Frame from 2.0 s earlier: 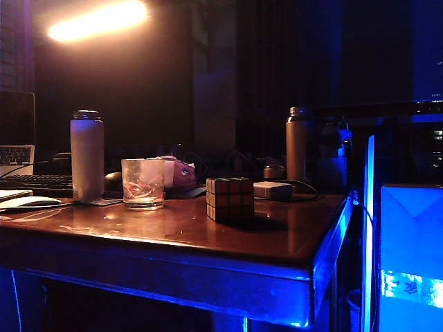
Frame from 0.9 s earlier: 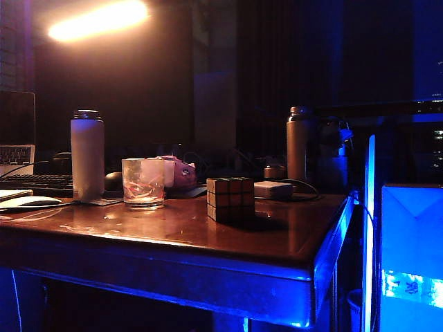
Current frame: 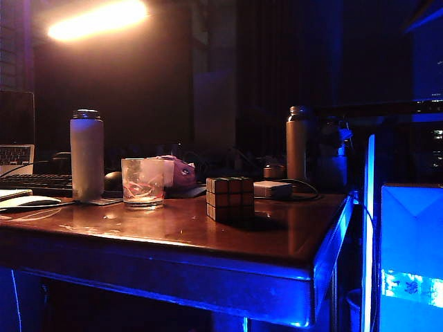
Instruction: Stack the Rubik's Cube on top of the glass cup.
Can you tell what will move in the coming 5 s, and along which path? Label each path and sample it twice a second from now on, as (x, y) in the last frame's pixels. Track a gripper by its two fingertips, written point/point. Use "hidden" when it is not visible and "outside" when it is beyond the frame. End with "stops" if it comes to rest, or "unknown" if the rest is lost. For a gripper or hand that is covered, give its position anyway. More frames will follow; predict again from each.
Rubik's Cube: (230, 199) (230, 199) (231, 199) (231, 199) (232, 199) (233, 198) (234, 198) (228, 143) (199, 97) (176, 122) (155, 130)
robot's left gripper: outside (64, 6)/(64, 6) (65, 5)/(65, 5) (67, 4)/(67, 4) (68, 4)/(68, 4) (67, 5)/(67, 5) (67, 6)/(67, 6) (69, 5)/(69, 5) (68, 8)/(68, 8) stops
robot's right gripper: (411, 20)/(414, 22) (296, 98)/(298, 99) (218, 147)/(261, 161) (201, 180)/(246, 187) (198, 206)/(244, 210) (198, 209)/(244, 213) (206, 209)/(237, 211) (201, 146)/(230, 152) (176, 84)/(202, 91) (152, 118)/(177, 124) (129, 123)/(155, 128)

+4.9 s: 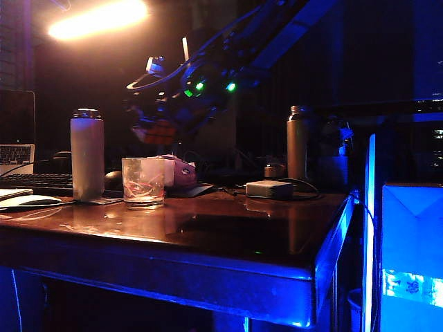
Rubik's Cube: (156, 129) (154, 140) (152, 139) (183, 72) (196, 54) (199, 44) (201, 37) (202, 35) (206, 37) (198, 54) (180, 82)
glass cup: (143, 183) (143, 183) (143, 183) (143, 183) (143, 183) (143, 183) (145, 184) (157, 186) (161, 187) stops
robot's left gripper: (67, 10)/(67, 10) (65, 13)/(65, 13) (65, 13)/(65, 13) (100, 66)/(100, 66) (113, 149)/(113, 149) (125, 151)/(125, 151) (147, 163)/(147, 163) (174, 166)/(174, 166) (166, 130)/(166, 130) outside outside
robot's right gripper: (132, 124)/(157, 129) (130, 135)/(156, 139) (127, 132)/(154, 135) (164, 51)/(190, 57) (174, 65)/(200, 70) (180, 39)/(206, 45) (180, 36)/(207, 42) (182, 30)/(208, 37) (186, 38)/(213, 44) (180, 55)/(206, 62) (153, 85)/(178, 97)

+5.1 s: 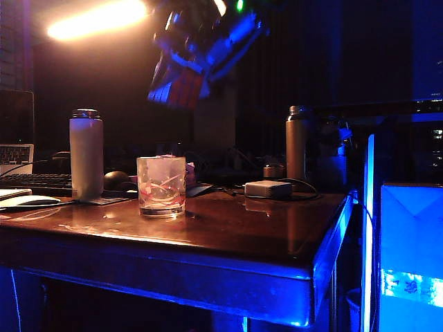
Rubik's Cube: (177, 86) (170, 112) (163, 138) (164, 142) (167, 141) (165, 146) stops
robot's right gripper: (149, 90)/(175, 103) (128, 127)/(156, 138) (132, 144)/(159, 151) (133, 147)/(160, 153) (141, 150)/(168, 155) (136, 153)/(175, 161) (135, 137)/(176, 146) (184, 43)/(187, 44) outside outside outside

